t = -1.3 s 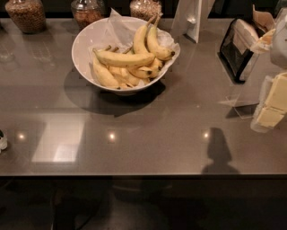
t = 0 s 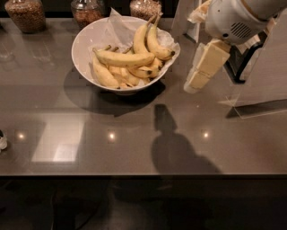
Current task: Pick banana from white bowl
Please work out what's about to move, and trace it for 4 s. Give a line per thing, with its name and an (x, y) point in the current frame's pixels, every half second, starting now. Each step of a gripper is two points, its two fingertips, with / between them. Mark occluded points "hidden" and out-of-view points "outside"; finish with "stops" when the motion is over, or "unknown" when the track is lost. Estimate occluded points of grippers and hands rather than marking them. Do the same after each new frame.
yellow banana: (124, 58) (124, 58) (124, 58) (124, 58) (124, 58) (124, 58) (124, 59) (130, 57) (138, 51)
robot gripper: (190, 90)/(190, 19) (167, 81)/(166, 16) (150, 77)/(147, 20) (137, 76)/(133, 28) (133, 75)/(129, 35) (130, 75)/(127, 42) (130, 71)/(129, 52) (134, 68)/(132, 50) (141, 63)/(139, 44)

